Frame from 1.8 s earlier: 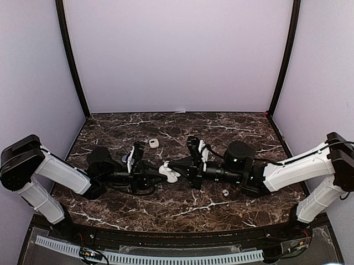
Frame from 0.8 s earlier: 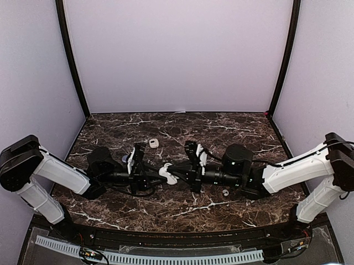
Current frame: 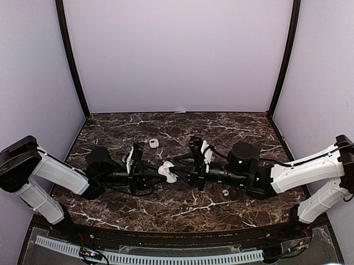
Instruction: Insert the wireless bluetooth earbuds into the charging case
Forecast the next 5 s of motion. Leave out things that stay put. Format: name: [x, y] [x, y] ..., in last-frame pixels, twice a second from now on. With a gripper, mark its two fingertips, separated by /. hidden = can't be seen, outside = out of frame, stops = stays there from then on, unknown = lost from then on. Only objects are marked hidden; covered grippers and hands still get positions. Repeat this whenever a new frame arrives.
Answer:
white earbud: [164, 169] [163, 170] [163, 171] [161, 173] [161, 174] [161, 176] [161, 176] [161, 176] [161, 176] [160, 174] [158, 174]
white earbud: [225, 193] [225, 193] [225, 193] [225, 193] [225, 193] [225, 193] [225, 193] [223, 191] [222, 189] [215, 183] [208, 182]
left gripper: [166, 178]/[163, 171] [165, 179]/[162, 171] [164, 180]/[161, 172] [163, 182]/[160, 174] [163, 183]/[160, 175] [163, 184]/[160, 176] [163, 184]/[160, 176] [163, 184]/[160, 176] [163, 184]/[160, 176] [161, 183]/[159, 175] [160, 182]/[157, 174]
right gripper: [169, 169]/[173, 159] [189, 166]/[193, 160] [214, 175]/[217, 171] [229, 184]/[232, 180] [232, 185]/[234, 182] [229, 192]/[229, 189] [227, 194]/[226, 191] [225, 192]/[225, 189] [223, 189]/[223, 186] [217, 184]/[216, 180] [210, 182]/[210, 179]

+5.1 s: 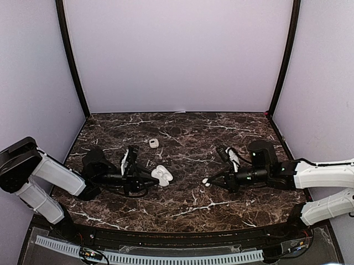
white oval charging case: [162, 176] [162, 179] [162, 182] [162, 183] [162, 180] [161, 177] stops
white earbud: [158, 173] [158, 177] [158, 180] [158, 181] [158, 178] [158, 175] stops
white earbud: [206, 182] [201, 186] [196, 190] [187, 194] [174, 186] [170, 181] [168, 179] [166, 180] [165, 180] stops
left gripper: [159, 182]/[157, 174] [159, 185]/[157, 177] [159, 188]/[157, 180] [158, 189]/[157, 181] [159, 186]/[157, 178] [159, 184]/[157, 175] stops
right gripper: [209, 183]/[208, 179] [204, 187]/[203, 184] [199, 190]/[199, 188] [189, 194]/[189, 191] [176, 186]/[176, 184] [173, 181]/[173, 178] [170, 179]/[170, 176] [168, 180]/[169, 177] [166, 181]/[168, 178] [168, 185]/[169, 181] [172, 186]/[174, 178]

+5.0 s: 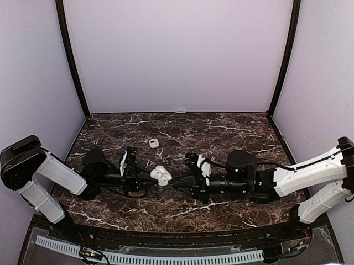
white oval charging case: [161, 176] [161, 179] [161, 183] [160, 180] [160, 178] [161, 183] stops
white earbud: [157, 173] [157, 177] stops
white earbud: [163, 179] [163, 182] [163, 186] [163, 183] [162, 181] [163, 186] [162, 184] stops
right gripper: [173, 187]/[174, 178] [169, 179]/[170, 174] [168, 178]/[168, 174] [167, 179]/[168, 176] [170, 171]/[171, 168] [170, 179]/[170, 175] [173, 187]/[171, 179] [171, 187]/[172, 175] [168, 185]/[171, 174] stops

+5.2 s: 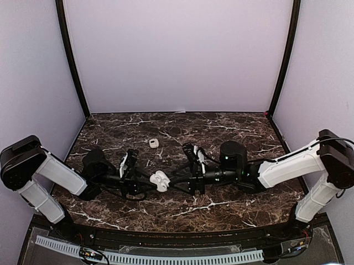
right gripper: [169, 184]/[172, 173] [166, 186]/[169, 176] [164, 188]/[167, 178] [166, 189]/[167, 180] [167, 190]/[167, 180] [170, 189]/[169, 180] [171, 188]/[170, 180] [169, 186]/[168, 181] [167, 186]/[167, 182] [167, 190]/[168, 185] [167, 194]/[170, 187]

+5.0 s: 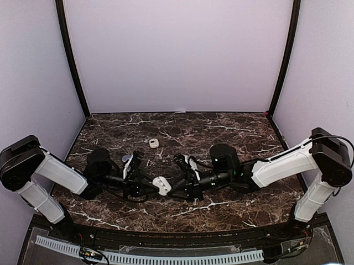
white oval charging case: [161, 185] [162, 185] [162, 183] [162, 185] [162, 188] [162, 188] [164, 188] [161, 159] [163, 162] stops
left gripper: [159, 190]/[158, 182] [159, 189]/[158, 181] [159, 189]/[158, 181] [159, 190]/[157, 182] [158, 192]/[157, 184] [160, 192]/[159, 184] [162, 191]/[160, 183] [161, 162]/[157, 156] [164, 163]/[160, 157] [148, 159]/[148, 151] [124, 155]/[128, 146]
right gripper: [167, 194]/[170, 187] [167, 191]/[169, 184] [168, 190]/[170, 183] [168, 191]/[170, 184] [168, 194]/[170, 187] [169, 193]/[170, 185] [171, 191]/[170, 182] [190, 163]/[195, 157] [200, 160]/[205, 157] [218, 157]/[220, 146] [238, 154]/[237, 136]

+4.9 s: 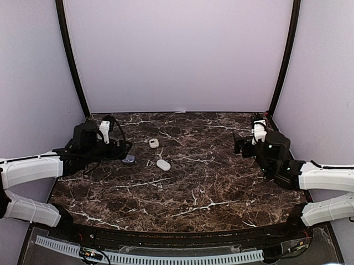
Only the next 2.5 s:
left gripper: [128, 154]/[132, 144] [100, 163]/[99, 156] [98, 161]/[97, 153] [98, 155]/[97, 146] stops
right gripper: [236, 153]/[234, 134] [257, 159]/[258, 148] [261, 160]/[261, 148] [262, 157]/[263, 141] stops

